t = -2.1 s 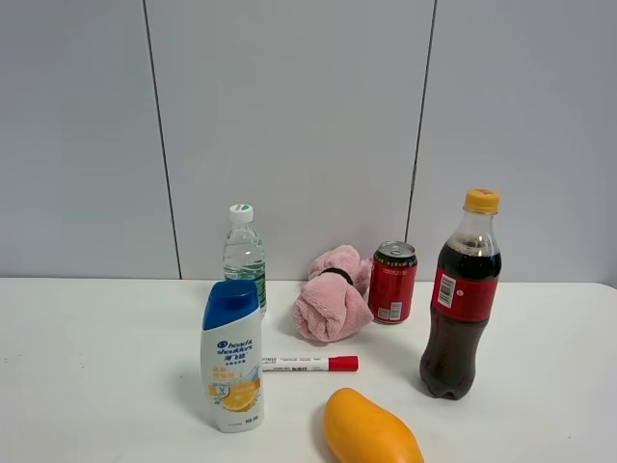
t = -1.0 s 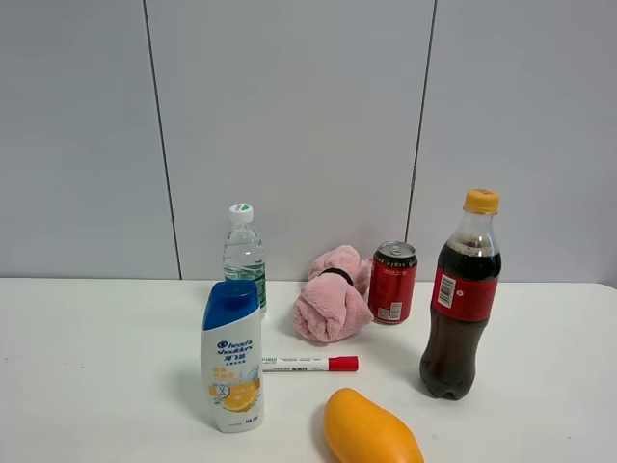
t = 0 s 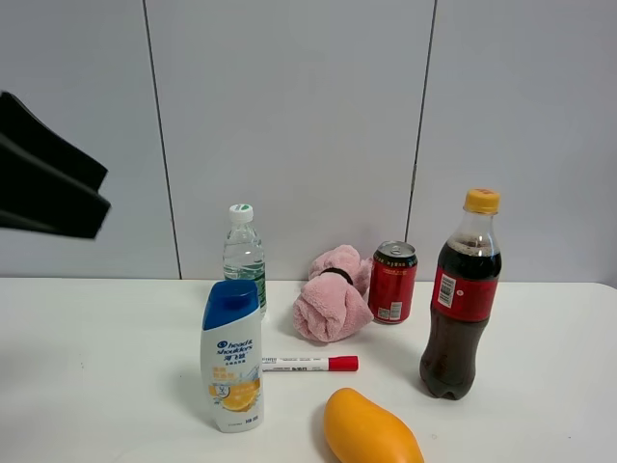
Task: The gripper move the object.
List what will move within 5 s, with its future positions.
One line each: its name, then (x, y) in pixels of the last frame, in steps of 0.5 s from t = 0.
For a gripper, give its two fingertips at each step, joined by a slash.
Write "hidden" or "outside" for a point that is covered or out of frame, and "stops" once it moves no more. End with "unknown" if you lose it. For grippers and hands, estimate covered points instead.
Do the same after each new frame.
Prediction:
black robot gripper: (103, 220)/(101, 183) (145, 247)/(119, 204) (187, 274)/(137, 225) (213, 281)/(157, 239) (229, 288)/(178, 256) (237, 348)/(198, 302) (254, 364)/(220, 306) (268, 369)/(230, 309) (274, 376)/(235, 316) (275, 385)/(237, 325) (277, 375)/(245, 323)

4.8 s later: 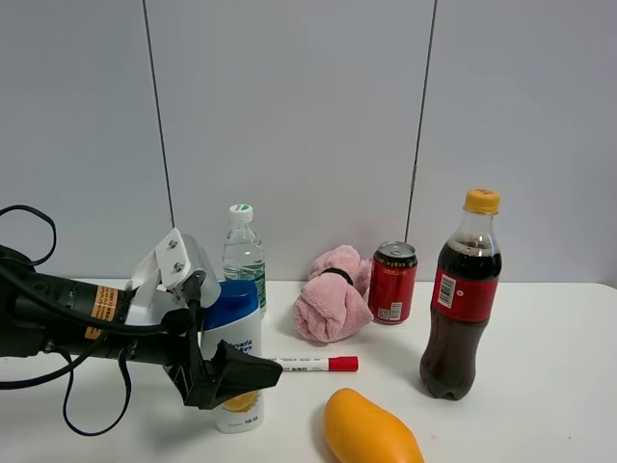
white and blue shampoo bottle: (232, 356) (234, 357) (243, 352) (256, 256) (326, 204) (409, 240) (473, 292) (489, 335) (474, 381) stops
black robot gripper: (279, 374)/(243, 318) (273, 375)/(249, 334) (277, 368)/(257, 333) (293, 269)/(274, 243) (370, 220)/(344, 198) (456, 257)/(423, 231) (519, 303)/(485, 275) (527, 357)/(493, 327) (508, 403)/(477, 371) (507, 404)/(475, 369) (515, 406)/(469, 359)

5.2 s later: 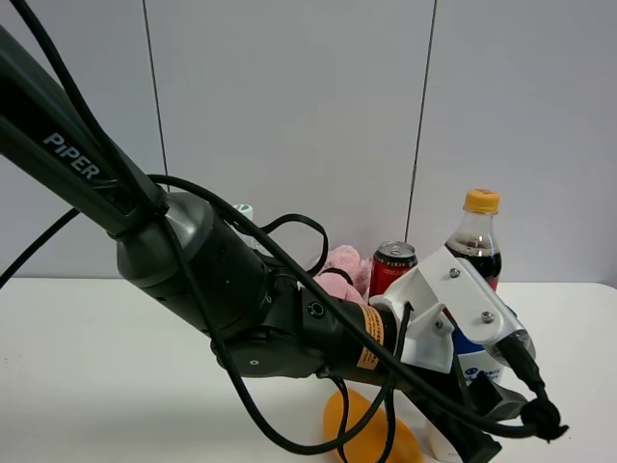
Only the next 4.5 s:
black robot gripper: (522, 408)/(464, 351) (503, 369)/(449, 318) (486, 371)/(430, 318) (415, 346)/(364, 295) (171, 250)/(139, 197) outside outside outside outside outside

